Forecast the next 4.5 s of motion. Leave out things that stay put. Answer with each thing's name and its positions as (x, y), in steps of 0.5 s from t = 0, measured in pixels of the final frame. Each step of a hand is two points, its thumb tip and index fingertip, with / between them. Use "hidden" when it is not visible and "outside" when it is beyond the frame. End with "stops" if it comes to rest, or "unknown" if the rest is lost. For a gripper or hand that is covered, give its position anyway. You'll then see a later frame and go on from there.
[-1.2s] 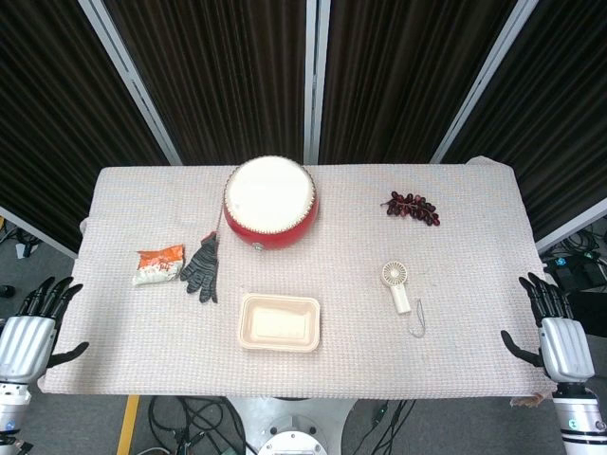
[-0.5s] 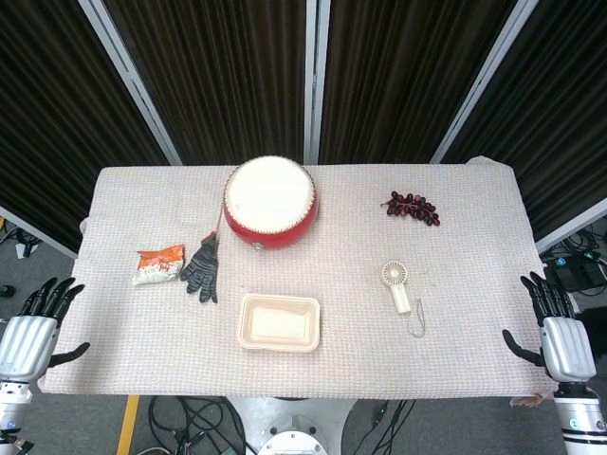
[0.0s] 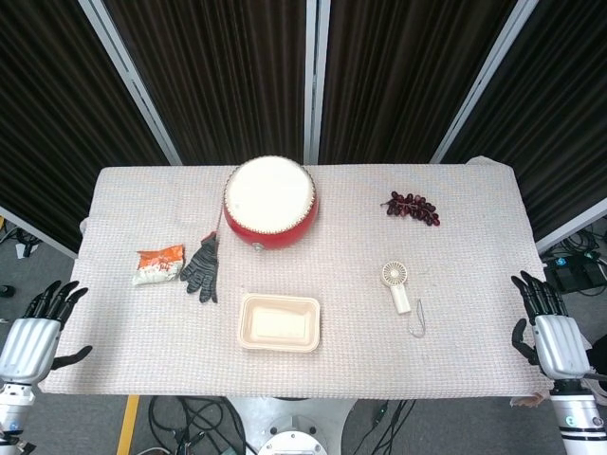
left robot hand: (91, 347)/(87, 289) (90, 348)/(86, 290) (90, 348)/(86, 290) (85, 347)/(80, 289) (77, 349)/(71, 291) (72, 350)/(66, 292) (71, 350)/(66, 292) (73, 349)/(67, 291) (77, 349)/(72, 290) (87, 347)/(84, 289)
right robot hand: (524, 319)/(512, 277) (510, 323)/(492, 281) (484, 319)/(464, 283) (453, 315)/(432, 287) (434, 313)/(413, 287) (423, 312)/(402, 288) (421, 312)/(399, 287) (422, 309)/(401, 283) (454, 303)/(435, 270) (498, 320)/(497, 271)

